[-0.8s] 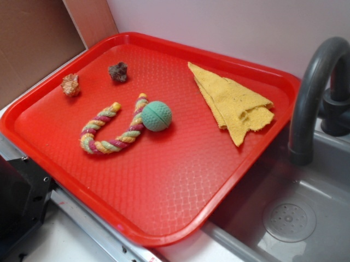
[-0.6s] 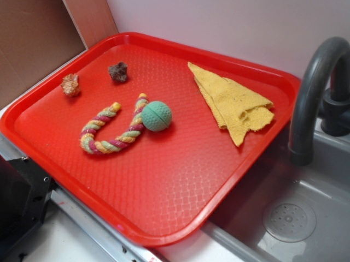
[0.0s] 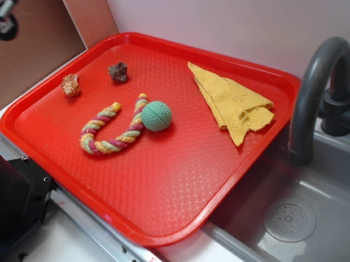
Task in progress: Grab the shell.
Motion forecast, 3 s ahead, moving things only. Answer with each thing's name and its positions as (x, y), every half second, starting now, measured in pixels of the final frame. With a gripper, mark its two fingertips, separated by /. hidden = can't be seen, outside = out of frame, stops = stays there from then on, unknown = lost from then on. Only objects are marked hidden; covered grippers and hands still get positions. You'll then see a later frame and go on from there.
orange spiral seashell: (71, 85) (71, 85) (71, 85) (71, 85) (73, 85) (69, 78) (63, 43)
robot's right gripper: outside/(7, 34) (20, 69)/(63, 57) (42, 73)/(78, 60) (55, 87)/(89, 76) (65, 95)/(93, 84) (64, 92)/(89, 83) (62, 55)/(89, 47)

